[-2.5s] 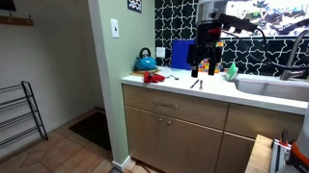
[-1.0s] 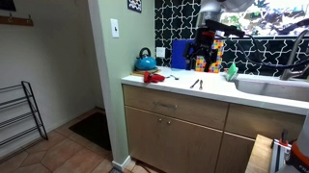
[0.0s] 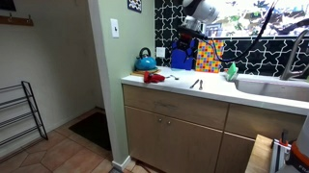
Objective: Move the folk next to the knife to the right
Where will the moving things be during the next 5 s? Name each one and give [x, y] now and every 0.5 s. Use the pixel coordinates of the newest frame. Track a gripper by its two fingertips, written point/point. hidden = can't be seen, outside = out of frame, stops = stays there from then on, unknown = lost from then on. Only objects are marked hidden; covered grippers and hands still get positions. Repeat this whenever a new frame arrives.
gripper: [184, 63]/[171, 58] [182, 64]/[169, 60] [181, 64]/[169, 60] [179, 69]/[168, 65] [176, 72]/[166, 68] [173, 74]/[163, 70] [170, 77]/[161, 73] [169, 78]/[161, 75] [166, 79]/[163, 77] [165, 77]/[165, 76] [166, 72]/[165, 72]

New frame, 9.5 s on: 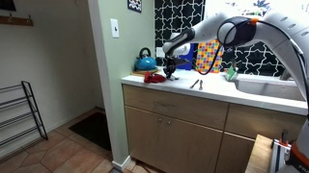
metal fork: [168, 79] [168, 79] [168, 79] [169, 77] [169, 76] [170, 73] [178, 68] [190, 71] [197, 77] [203, 81] [206, 83]
gripper: [169, 78]/[168, 78] [169, 77]/[166, 78] [168, 78]/[166, 78] [168, 79]/[167, 79] [168, 79]/[167, 79] [171, 73]/[170, 73] [179, 67]/[178, 67] [191, 72]/[190, 72] [197, 79]/[196, 79] [206, 79]/[205, 79] [207, 82]/[206, 82]

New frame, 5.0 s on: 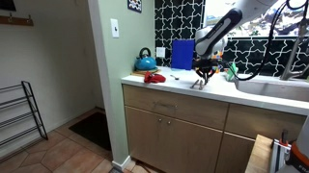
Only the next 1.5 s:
gripper: [207, 82]/[206, 82] [206, 85]/[206, 85] [209, 82]/[202, 82] [210, 72]/[198, 71]

